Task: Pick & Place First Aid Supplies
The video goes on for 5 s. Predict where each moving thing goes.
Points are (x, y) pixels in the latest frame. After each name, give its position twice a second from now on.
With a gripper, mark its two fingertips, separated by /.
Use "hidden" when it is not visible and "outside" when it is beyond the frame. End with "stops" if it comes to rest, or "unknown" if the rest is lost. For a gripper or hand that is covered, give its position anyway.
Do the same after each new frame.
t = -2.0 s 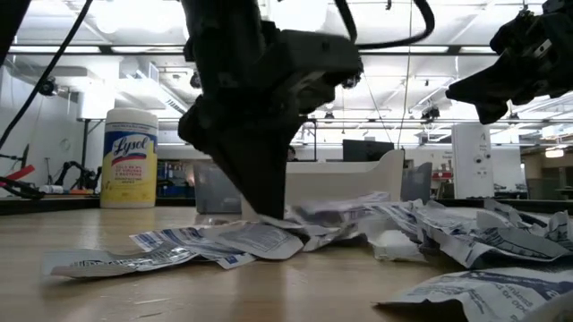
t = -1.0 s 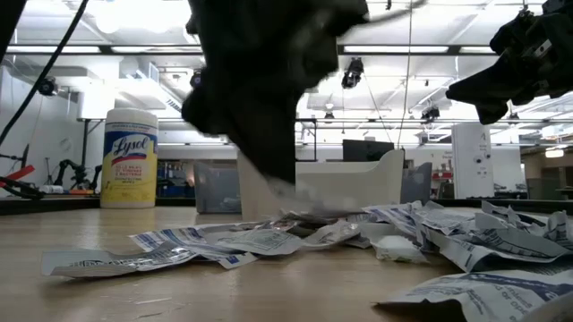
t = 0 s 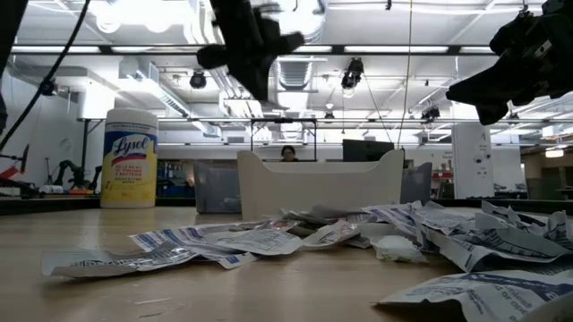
flat white packet: (271, 106) (255, 139) hidden hidden hidden hidden hidden hidden hidden hidden hidden
robot's left gripper: (264, 101)/(264, 101) (247, 134)/(247, 134) (245, 162)/(245, 162) (235, 178)/(235, 178) (235, 180)/(235, 180) (230, 176)/(241, 175) (241, 97)/(255, 83) outside (261, 1)/outside (239, 36)/(249, 13) (194, 70)/(193, 45)
robot's right gripper: (449, 93)/(446, 97) (449, 93)/(446, 97) (449, 93)/(446, 97) (449, 93)/(446, 97) (449, 93)/(446, 97) (449, 93)/(446, 97) (449, 93)/(446, 97) (449, 93)/(446, 97) (448, 92)/(446, 95) (448, 71)/(446, 77) outside

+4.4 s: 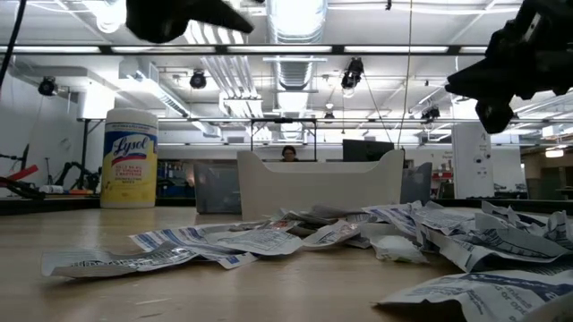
robot's left gripper: (250, 26)/(261, 2) (207, 57)/(207, 31) (174, 71)/(169, 51) (171, 70)/(160, 52) (168, 56)/(156, 41) (137, 48)/(122, 32) (131, 63)/(115, 49) (130, 68)/(115, 54) (129, 78)/(114, 64) stops
robot's right gripper: (447, 82)/(445, 88) outside/(461, 6) outside outside (442, 8)/(439, 17) (443, 45)/(441, 53) (452, 102)/(450, 109) (465, 145)/(458, 155) (458, 184)/(453, 191) (450, 228)/(451, 228) (460, 231)/(464, 231)

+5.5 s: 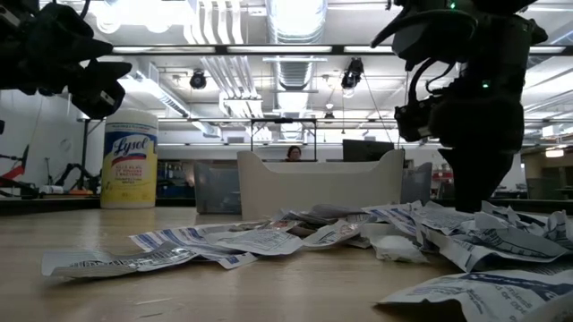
robot's right gripper: (470, 231)/(471, 231) (473, 197)/(473, 197) (476, 200)/(476, 201) (494, 246)/(492, 244) (493, 233)/(493, 233) (493, 231)/(493, 231) (466, 225)/(466, 225) (478, 226)/(479, 226) (485, 223)/(487, 223) (493, 228)/(493, 227) (498, 238)/(497, 237)

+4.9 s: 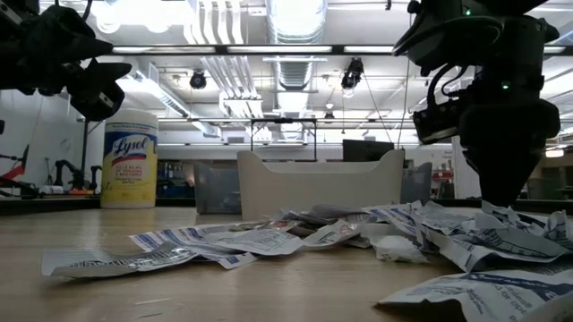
small white sachet: hidden hidden hidden (452, 145) (383, 97) (313, 49) (296, 102) (282, 149) (277, 161) hidden hidden
robot's right gripper: (497, 239)/(497, 237) (496, 233)/(496, 233) (489, 202)/(489, 202) (455, 100)/(455, 100) (346, 11)/(346, 11) (320, 56)/(320, 57) (291, 102)/(291, 102) (284, 148)/(284, 148) (279, 162)/(279, 162) (280, 152)/(282, 152) (320, 92)/(320, 93)

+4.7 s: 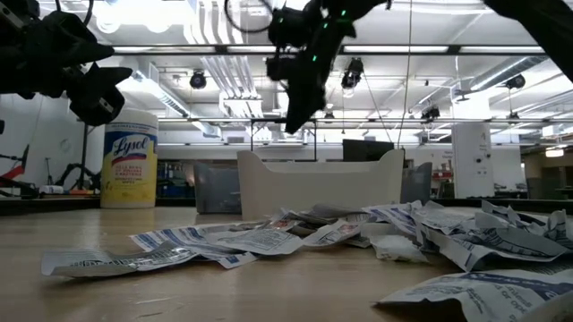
small white sachet: hidden hidden hidden hidden hidden hidden hidden hidden hidden (535, 176) (476, 139)
robot's right gripper: (287, 130)/(289, 132) (344, 66)/(344, 67) (458, 59)/(458, 59) (485, 118)/(485, 118) (509, 140)/(505, 146) (530, 175)/(524, 179) (539, 202)/(533, 204) (547, 240)/(541, 238) (538, 224)/(537, 224) (540, 215)/(540, 215) (471, 78)/(471, 78)

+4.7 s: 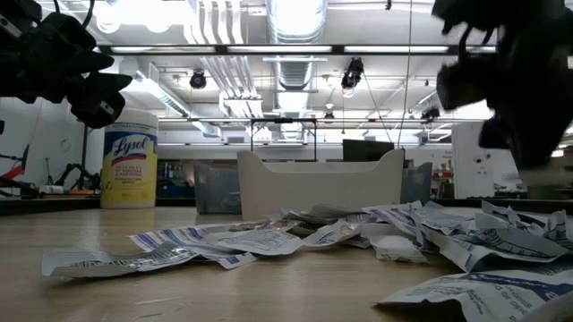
small white sachet: (535, 176) (436, 114) (337, 52) hidden hidden hidden hidden hidden hidden hidden hidden
robot's right gripper: (531, 179)/(531, 179) (438, 29)/(438, 30) (331, 60)/(331, 60) (283, 104)/(283, 104) (264, 167)/(264, 167) (256, 183)/(256, 183) (264, 184)/(266, 185) (278, 136)/(280, 138) (330, 72)/(330, 76) outside outside

